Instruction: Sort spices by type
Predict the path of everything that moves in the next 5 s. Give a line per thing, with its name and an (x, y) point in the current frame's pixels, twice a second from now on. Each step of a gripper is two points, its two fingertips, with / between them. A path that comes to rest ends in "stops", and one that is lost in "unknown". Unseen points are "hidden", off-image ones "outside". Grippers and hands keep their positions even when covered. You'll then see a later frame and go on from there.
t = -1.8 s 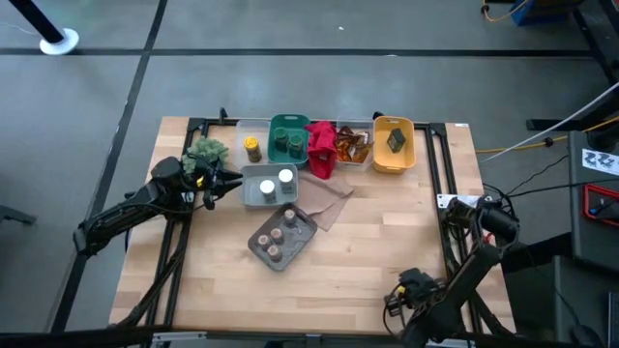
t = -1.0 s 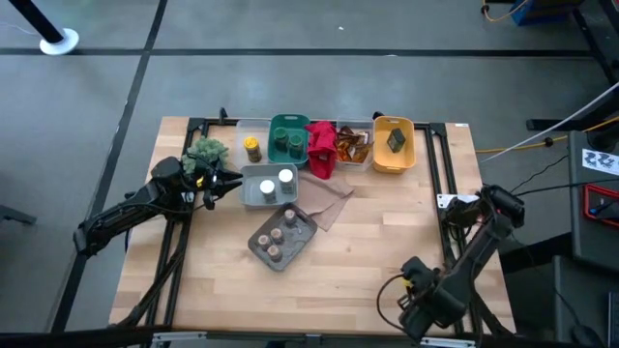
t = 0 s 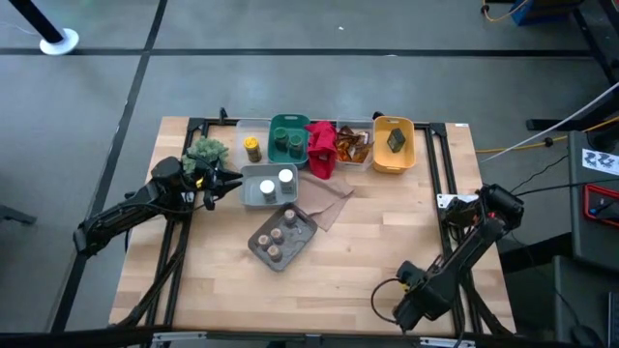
robot's right gripper: (424, 294)/(434, 281) (429, 293)/(437, 280) (420, 299)/(429, 286) (412, 294)/(422, 281) (412, 296)/(422, 284) (409, 294)/(420, 282) (408, 290)/(420, 279) (401, 298)/(412, 287) (397, 293)/(403, 287) (369, 255)/(372, 249) (351, 212)/(354, 206)

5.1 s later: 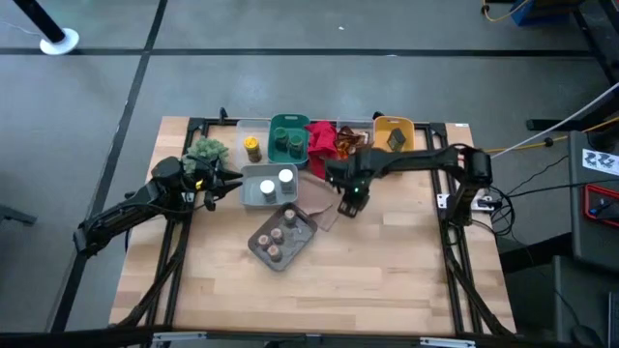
robot's right gripper: (351, 205)/(354, 199) (369, 169)/(371, 163) (384, 155)/(387, 149) (384, 156)/(388, 150) (385, 160)/(389, 153) (383, 153)/(387, 144) (389, 138)/(396, 131) (367, 151)/(370, 144) (362, 176)/(365, 169) (368, 185)/(371, 177) (374, 188)/(376, 180)

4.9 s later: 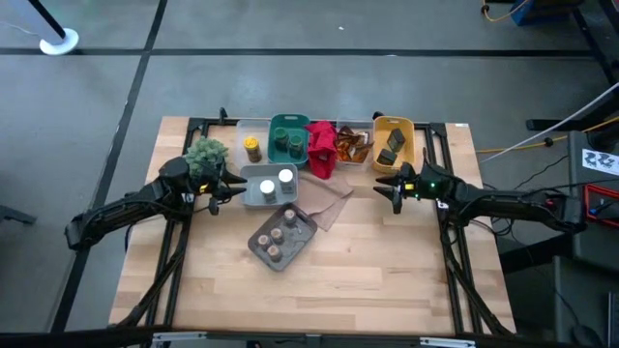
robot's left gripper: (248, 182)/(247, 189) (248, 182)/(247, 189) (248, 182)/(247, 189) (248, 182)/(247, 190) (249, 200)/(246, 207) (250, 192)/(250, 199) stops
robot's right gripper: (373, 188)/(376, 180) (377, 189)/(379, 181) (382, 186)/(384, 178) (384, 180)/(387, 172) (384, 180)/(387, 173) (384, 180)/(387, 173) (384, 180)/(387, 173) (383, 181)/(387, 173) (381, 190)/(384, 181) (384, 188)/(386, 179) (387, 185)/(389, 176)

